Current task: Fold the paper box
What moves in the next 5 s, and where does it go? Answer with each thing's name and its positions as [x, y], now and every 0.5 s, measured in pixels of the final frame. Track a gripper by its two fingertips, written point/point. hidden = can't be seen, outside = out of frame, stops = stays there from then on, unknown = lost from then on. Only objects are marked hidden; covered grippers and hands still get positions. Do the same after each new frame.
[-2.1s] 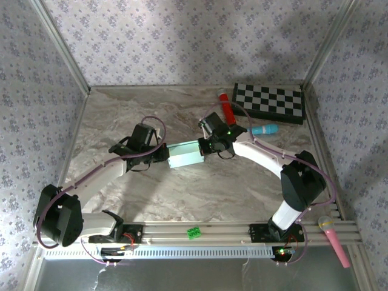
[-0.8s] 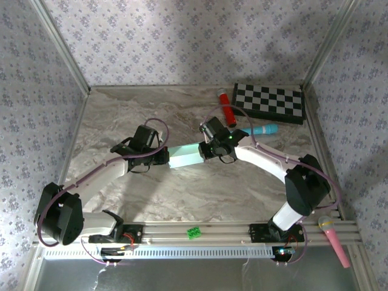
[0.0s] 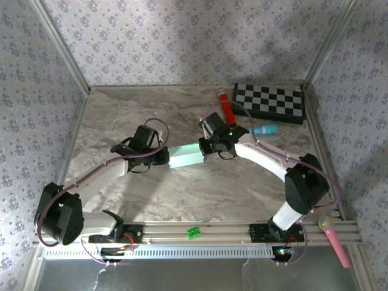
robot's left gripper: [167, 158]/[167, 158] [167, 158]/[167, 158] [162, 161]/[168, 161] [155, 154]/[166, 154] [167, 139]/[173, 139] [170, 149]/[175, 149] stops
robot's right gripper: [203, 146]/[205, 146] [204, 147]/[204, 147] [204, 148]/[204, 148] [204, 148]/[204, 148] [204, 148]/[204, 148] [204, 148]/[204, 148] [203, 148]/[204, 148] [202, 149]/[207, 148] [203, 149]/[212, 147] [202, 142]/[211, 140] [201, 142]/[208, 142]

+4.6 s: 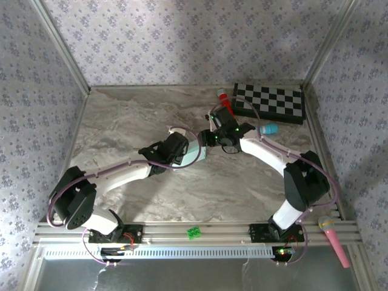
robot's left gripper: [170, 147]/[177, 149] [169, 147]/[177, 150] [160, 152]/[171, 155] [161, 158]/[171, 159] [161, 159]/[172, 160] [158, 160]/[170, 161] [158, 157]/[170, 159] [167, 158]/[176, 160] [167, 159]/[177, 162] [166, 157]/[178, 160] [169, 143]/[187, 150]
robot's right gripper: [201, 140]/[210, 139] [201, 143]/[207, 142] [199, 142]/[206, 142] [198, 142]/[205, 142] [197, 142]/[202, 142] [197, 142]/[202, 141] [197, 142]/[202, 141] [197, 142]/[202, 141] [197, 142]/[202, 141] [198, 140]/[203, 140] [209, 144]/[217, 144]

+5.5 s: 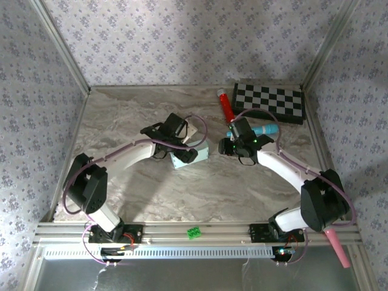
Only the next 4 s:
mint green paper box: [189, 154] [182, 149] [173, 142] stops
robot's left gripper: [177, 142]/[192, 154] [180, 147]/[186, 153] [166, 132]/[172, 139] [172, 139]/[182, 154] [129, 129]/[151, 131] [106, 142]/[127, 138] [114, 143]/[134, 142] [111, 142]/[131, 140] [111, 142]/[131, 140]
robot's right gripper: [222, 147]/[231, 148] [225, 149]/[235, 150] [228, 152]/[237, 153] [231, 154]/[240, 155] [248, 148]/[258, 150] [264, 138]/[277, 140] [262, 137]/[277, 138] [262, 139]/[283, 142] [262, 139]/[283, 141]

